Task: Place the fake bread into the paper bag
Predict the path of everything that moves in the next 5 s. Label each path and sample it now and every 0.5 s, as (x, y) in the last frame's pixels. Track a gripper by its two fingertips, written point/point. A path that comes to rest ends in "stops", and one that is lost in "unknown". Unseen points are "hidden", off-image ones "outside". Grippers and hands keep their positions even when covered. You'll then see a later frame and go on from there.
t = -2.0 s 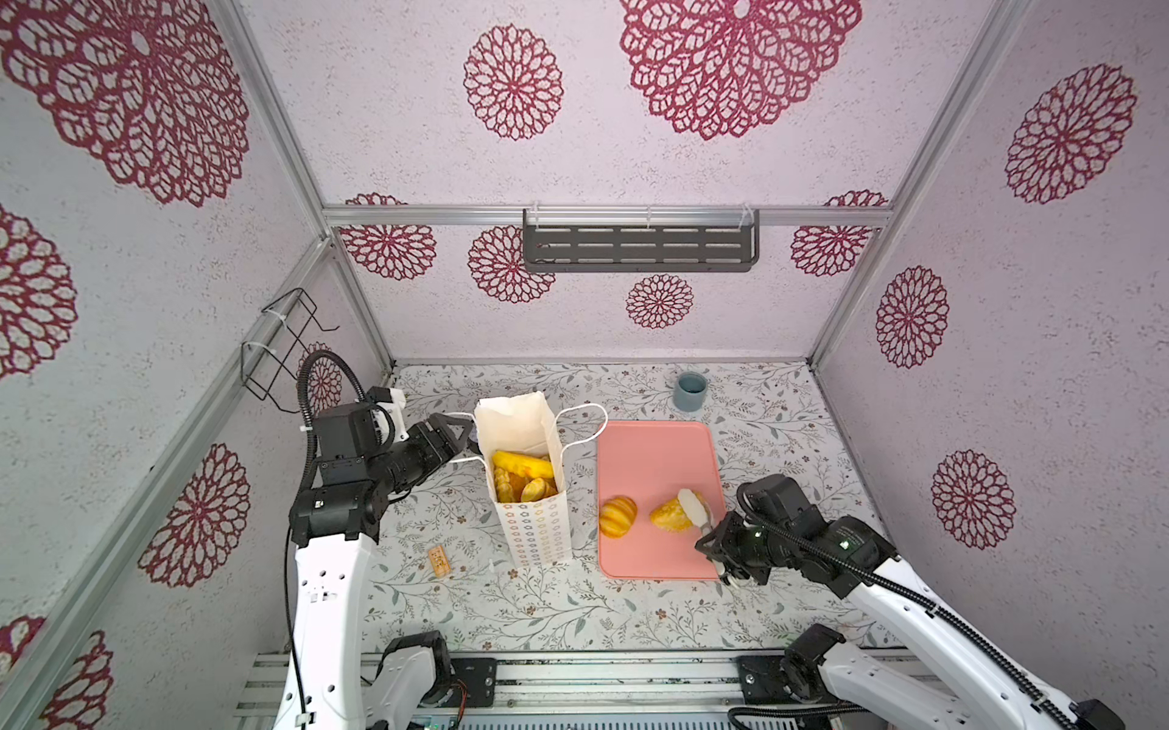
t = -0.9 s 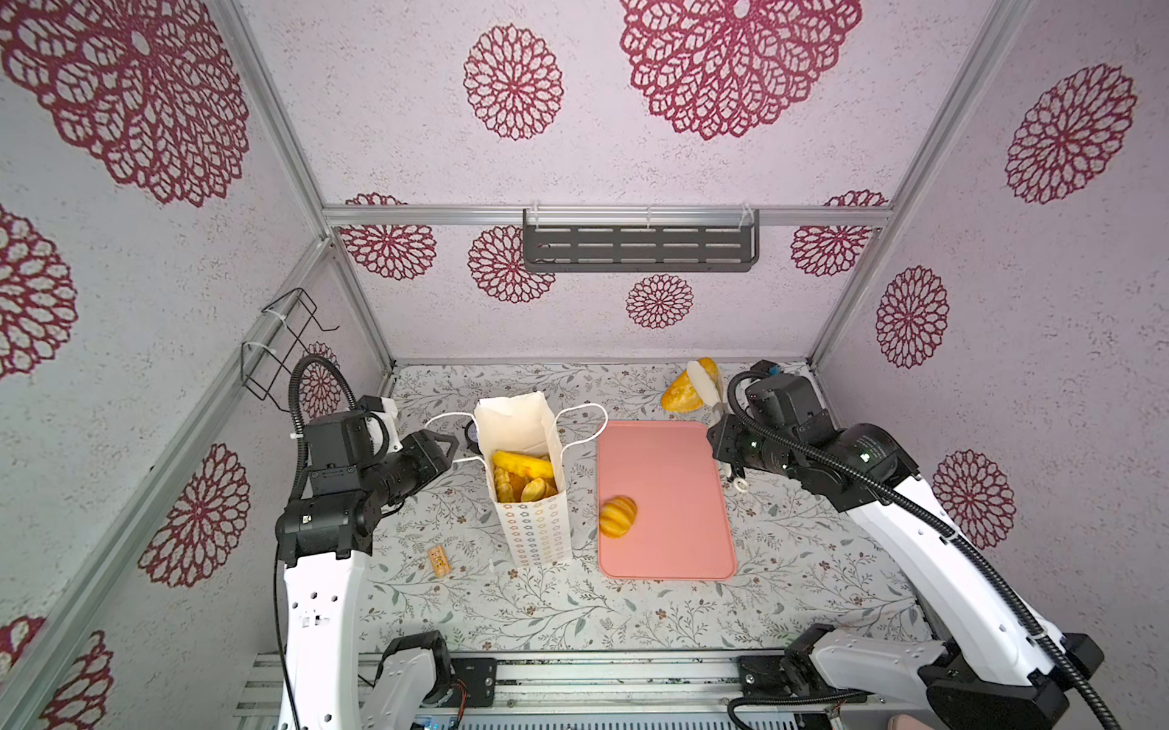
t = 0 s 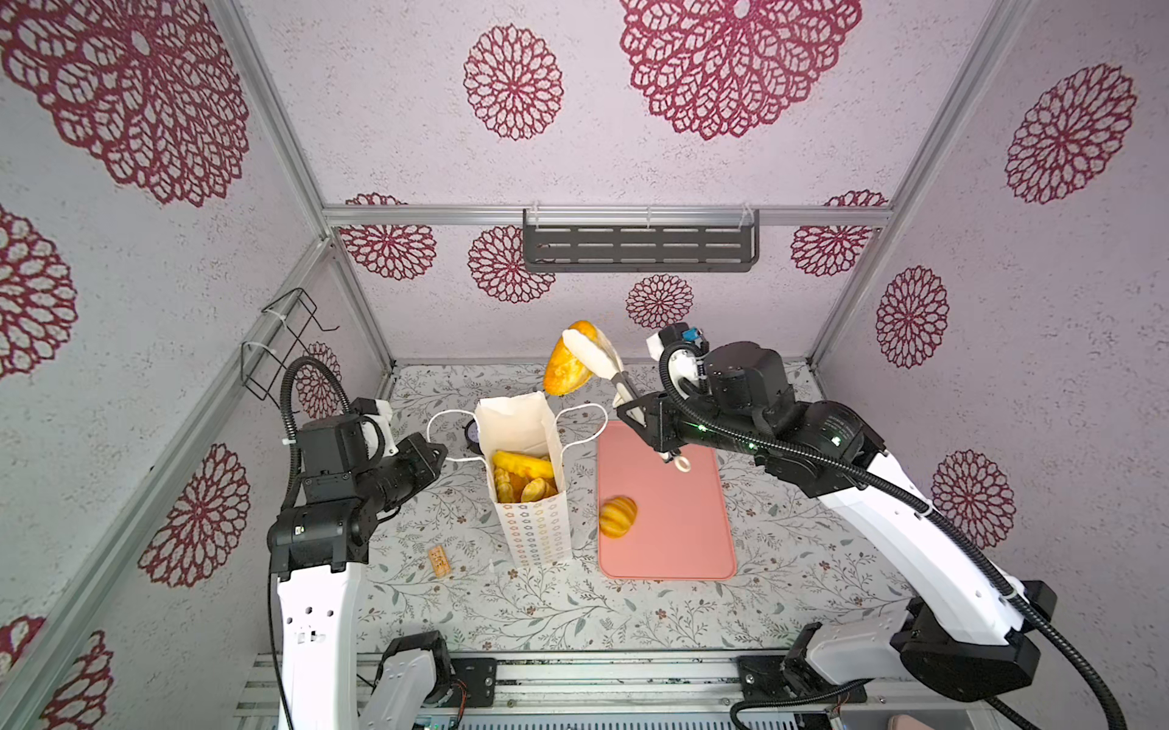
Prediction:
oblong golden bread: (572, 360) (537, 398) (524, 425) (532, 454) stops
white-tipped tongs: (625, 391) (588, 418) (570, 436) (598, 420) (700, 396) (696, 489) (648, 527) (641, 531) (637, 529) (658, 528) (655, 527)
robot's left gripper: (443, 450)/(445, 449) (443, 449)/(445, 448) (443, 449)/(445, 448) (443, 447)/(445, 446) (436, 451)/(456, 434) (432, 456)/(465, 428) stops
robot's right gripper: (619, 411)/(630, 408) (586, 439)/(597, 434) (568, 455)/(586, 444) (575, 442)/(594, 432) (685, 418)/(704, 418) (682, 509)/(698, 512) (642, 546)/(662, 548) (636, 554)/(660, 557) (631, 550)/(654, 552) (660, 549)/(683, 552) (646, 546)/(670, 548)

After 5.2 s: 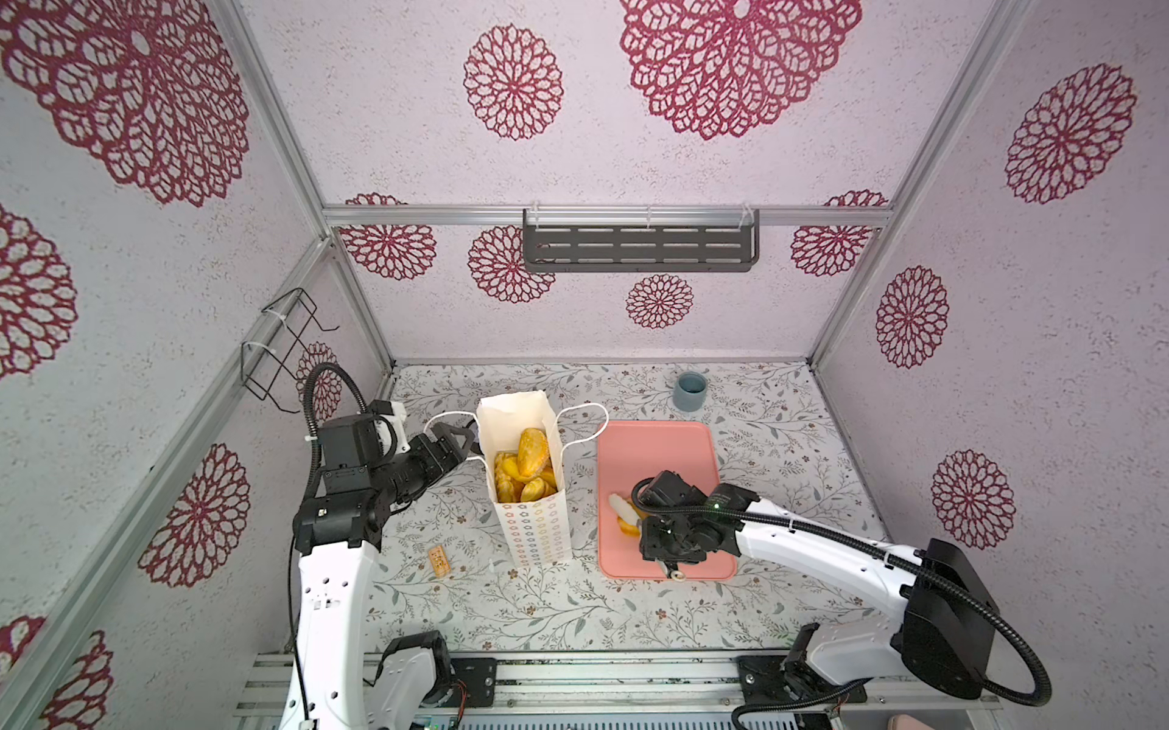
round striped yellow bun: (634, 518) (636, 518) (655, 489) (674, 461) (670, 425) (644, 388) (584, 377) (531, 407) (523, 426) (513, 443) (502, 441)
white-tipped tongs: (647, 527) (650, 529) (672, 509) (694, 488) (699, 458) (682, 424) (630, 411) (577, 432) (569, 438) (570, 433) (638, 413)
robot's left gripper: (441, 461)/(472, 434) (440, 461)/(471, 434) (443, 460)/(471, 435) (450, 455)/(467, 438) (450, 451)/(464, 436) (451, 449)/(463, 436) (449, 447)/(462, 434) (446, 448)/(459, 434) (444, 450)/(458, 436) (438, 450)/(456, 432) (401, 442)/(443, 411)
robot's right gripper: (643, 548)/(667, 551) (647, 549)/(668, 551) (666, 537)/(681, 539) (695, 511)/(707, 514) (694, 475)/(706, 477) (677, 442)/(688, 443) (613, 430)/(623, 429) (573, 455)/(584, 452) (564, 459)/(583, 452) (563, 459)/(583, 452) (613, 421)/(631, 417)

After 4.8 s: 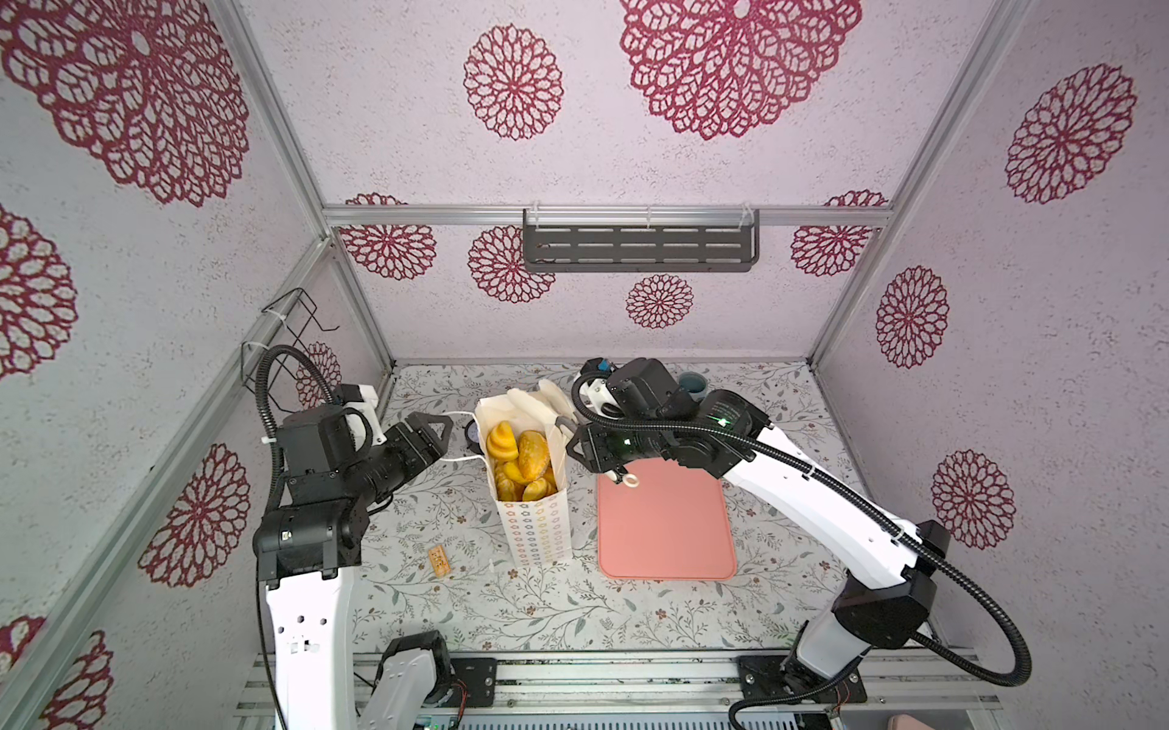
white-tipped tongs: (572, 429) (738, 389) (782, 471) (777, 477) stops
robot's left gripper: (419, 444)/(449, 420) (380, 450)/(425, 417) (376, 484)/(407, 442) (375, 477)/(401, 434) (369, 475)/(394, 432) (367, 476)/(394, 434) (379, 455)/(421, 424) (380, 477)/(423, 451) (384, 465)/(429, 444) stops
robot's right gripper: (572, 447)/(590, 440) (729, 409)/(748, 412) (775, 488)/(793, 495) (763, 486)/(787, 492) (759, 491)/(794, 502) (765, 467)/(810, 483) (796, 430)/(843, 452) (785, 476)/(832, 495) (769, 475)/(815, 488) (764, 458)/(811, 469) (764, 460)/(811, 470)

